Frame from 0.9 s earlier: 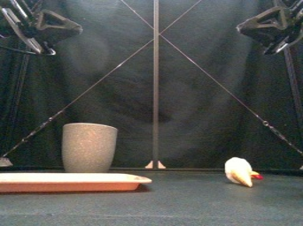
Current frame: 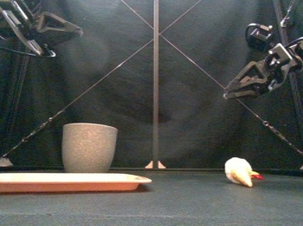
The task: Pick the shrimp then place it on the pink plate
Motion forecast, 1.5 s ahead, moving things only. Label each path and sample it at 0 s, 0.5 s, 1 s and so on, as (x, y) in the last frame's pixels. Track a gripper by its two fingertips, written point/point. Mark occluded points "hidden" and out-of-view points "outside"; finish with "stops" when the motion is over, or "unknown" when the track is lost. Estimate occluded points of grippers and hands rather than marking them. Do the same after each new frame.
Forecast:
right gripper: (224, 97)/(225, 91) (245, 135)/(242, 132) (246, 160)/(243, 157) (253, 170)/(248, 167)

